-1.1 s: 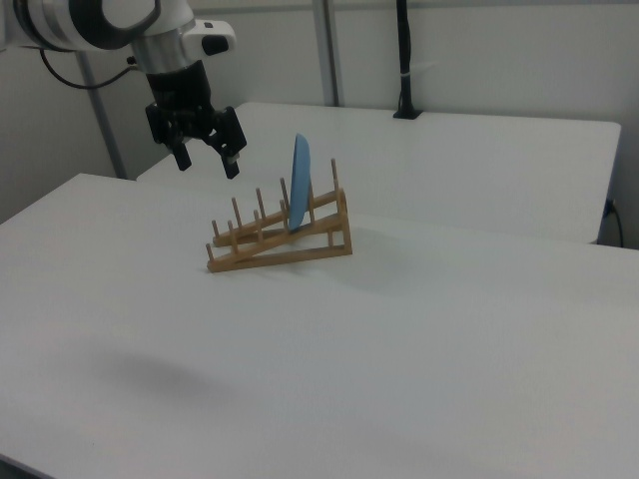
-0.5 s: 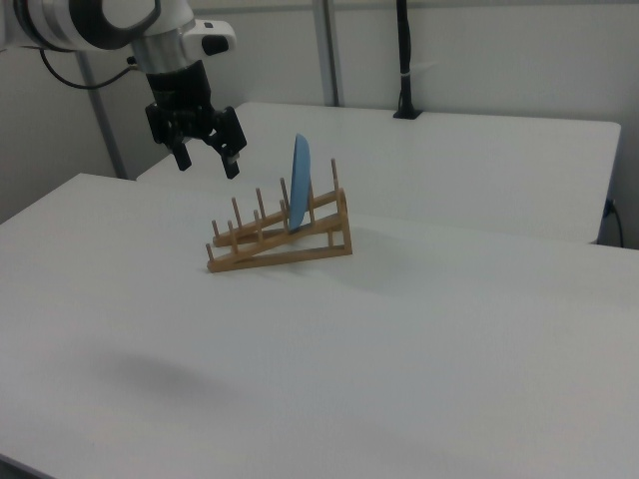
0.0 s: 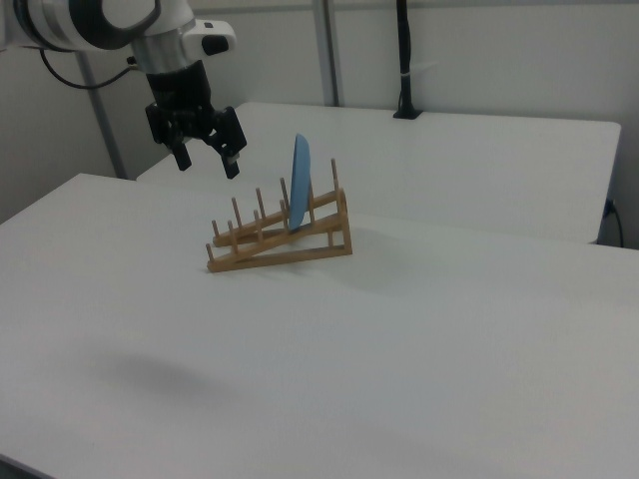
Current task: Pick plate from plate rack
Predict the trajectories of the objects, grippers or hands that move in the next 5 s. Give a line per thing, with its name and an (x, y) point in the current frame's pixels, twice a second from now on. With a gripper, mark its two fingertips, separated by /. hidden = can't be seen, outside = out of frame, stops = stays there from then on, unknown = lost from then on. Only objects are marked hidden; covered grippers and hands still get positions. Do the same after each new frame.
blue plate: (300, 183) (300, 183) (300, 183) (300, 183) (300, 183) (300, 183) (300, 172) (300, 155) (298, 140) (267, 172) (239, 215)
black robot gripper: (186, 168)/(232, 176) (207, 159)/(255, 163) (229, 151)/(278, 150) (250, 149)/(295, 147) (273, 156)/(302, 158) (296, 164)/(310, 169) (304, 162)/(312, 167) (304, 155)/(310, 159) (302, 149)/(307, 152) (278, 175)/(284, 178) (259, 212)/(265, 214)

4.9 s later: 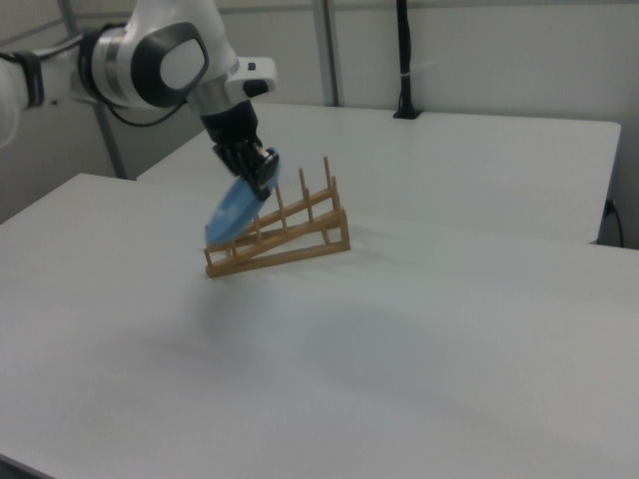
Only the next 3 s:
blue plate: (243, 198) (226, 276) (214, 343) (225, 354) (228, 358) stops
black robot gripper: (260, 196)/(266, 198) (258, 271)/(264, 274) (258, 336)/(266, 339) (263, 351)/(283, 355) (246, 300)/(276, 310) (214, 209)/(253, 229) (176, 176)/(215, 193)

